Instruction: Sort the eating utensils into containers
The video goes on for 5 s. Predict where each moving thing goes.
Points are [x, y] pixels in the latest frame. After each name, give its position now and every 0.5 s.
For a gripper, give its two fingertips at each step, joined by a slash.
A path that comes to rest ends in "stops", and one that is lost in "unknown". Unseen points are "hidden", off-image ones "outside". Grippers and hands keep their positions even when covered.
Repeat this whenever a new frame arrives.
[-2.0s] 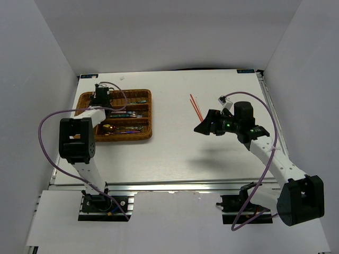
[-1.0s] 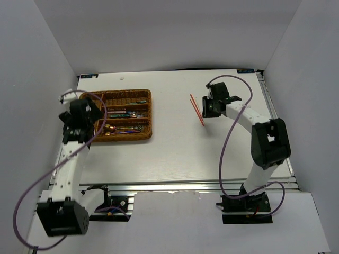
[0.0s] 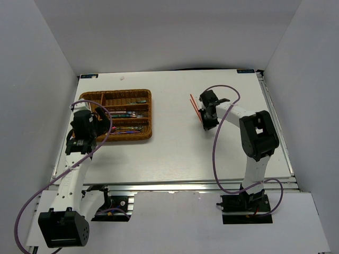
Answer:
white chopstick: [201, 111] [210, 114] [184, 108] [170, 107] hidden hidden hidden [91, 118] stops
robot's left gripper: [92, 129]/[108, 121] [106, 125]/[121, 118] [164, 113]/[175, 112] [176, 107]/[177, 107] [127, 84]/[127, 84] [83, 111]/[83, 111] [82, 111]/[87, 110] [71, 106]/[88, 100] [86, 131]/[102, 122] [91, 128]/[107, 120] [92, 128]/[108, 120]
robot's right gripper: [206, 129]/[208, 129] [212, 129]/[212, 129] [190, 124]/[190, 124] [175, 127]/[175, 127] [187, 119]/[200, 119] [193, 128]/[206, 126] [192, 129]/[205, 127] [192, 126]/[206, 125] [196, 119]/[201, 118] [199, 123]/[204, 122] [200, 123]/[201, 123]

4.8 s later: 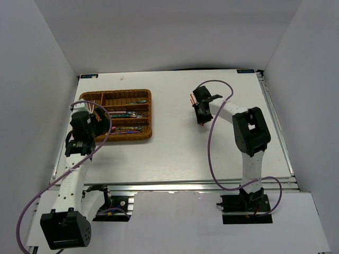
red chopstick: [197, 113] [195, 113] [178, 116] [164, 119] [150, 109] [117, 101] [91, 104] hidden hidden hidden [92, 120]
robot's left gripper: [92, 128]/[108, 120] [91, 127]/[108, 120] [123, 128]/[133, 120] [154, 118]/[163, 114] [162, 107]/[162, 107] [105, 87]/[105, 87] [81, 110]/[81, 110] [78, 113]/[88, 113] [73, 96]/[90, 89] [85, 112]/[102, 104] [93, 110]/[110, 103]
robot's right gripper: [200, 123]/[203, 123] [200, 124]/[200, 124] [186, 134]/[186, 134] [169, 131]/[169, 131] [165, 131]/[168, 130] [187, 125]/[199, 124] [191, 128]/[204, 126] [190, 128]/[203, 127] [191, 116]/[206, 114] [190, 102]/[195, 101] [195, 100]/[195, 100]

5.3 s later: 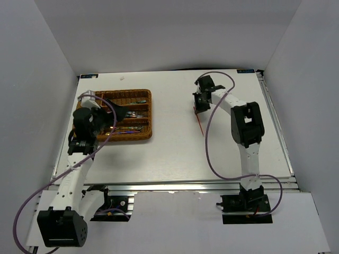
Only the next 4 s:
red chopstick: [199, 121] [191, 126] [184, 126] [138, 119] [83, 111] [86, 114] hidden [85, 122] [85, 122]
robot's left gripper: [116, 114]/[128, 108] [168, 124]/[177, 124] [186, 121]/[189, 122] [159, 100]/[159, 100] [81, 108]/[81, 108] [84, 111]/[88, 112] [73, 95]/[91, 92] [57, 112]/[79, 102] [68, 136]/[88, 126]
robot's right gripper: [196, 112]/[196, 112] [189, 114]/[189, 114] [184, 113]/[184, 113] [199, 106]/[210, 110] [203, 119]/[215, 122] [202, 121]/[213, 122] [207, 116]/[220, 117] [224, 119]/[242, 119] [231, 131]/[250, 129]

